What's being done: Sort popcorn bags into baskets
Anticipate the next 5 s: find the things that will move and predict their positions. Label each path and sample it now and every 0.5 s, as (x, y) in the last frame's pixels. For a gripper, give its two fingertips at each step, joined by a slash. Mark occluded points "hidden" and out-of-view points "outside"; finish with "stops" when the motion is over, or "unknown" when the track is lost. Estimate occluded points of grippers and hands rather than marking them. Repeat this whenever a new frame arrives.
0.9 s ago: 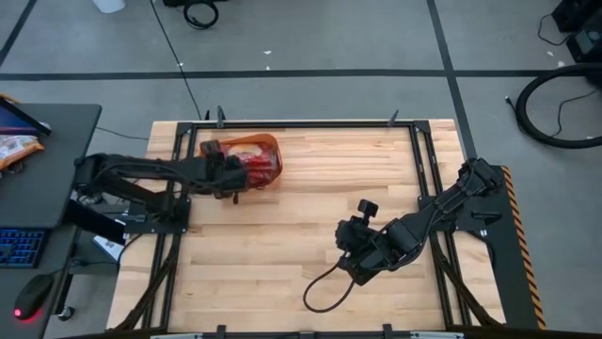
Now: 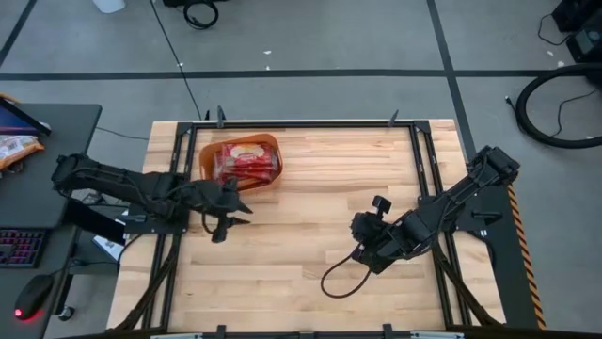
robot's left gripper: (254, 213)/(252, 223) (249, 217)/(246, 226) (241, 215)/(237, 225) (238, 212)/(235, 222) (240, 211)/(237, 221) (235, 213)/(232, 221) (235, 219)/(233, 226) (234, 218)/(232, 226) stops
robot's right gripper: (351, 227)/(353, 222) (348, 230)/(349, 226) (356, 225)/(356, 223) (361, 227)/(361, 224) (359, 243)/(359, 241) (361, 246)/(360, 244) (361, 246)/(360, 244) (365, 243)/(364, 240) stops

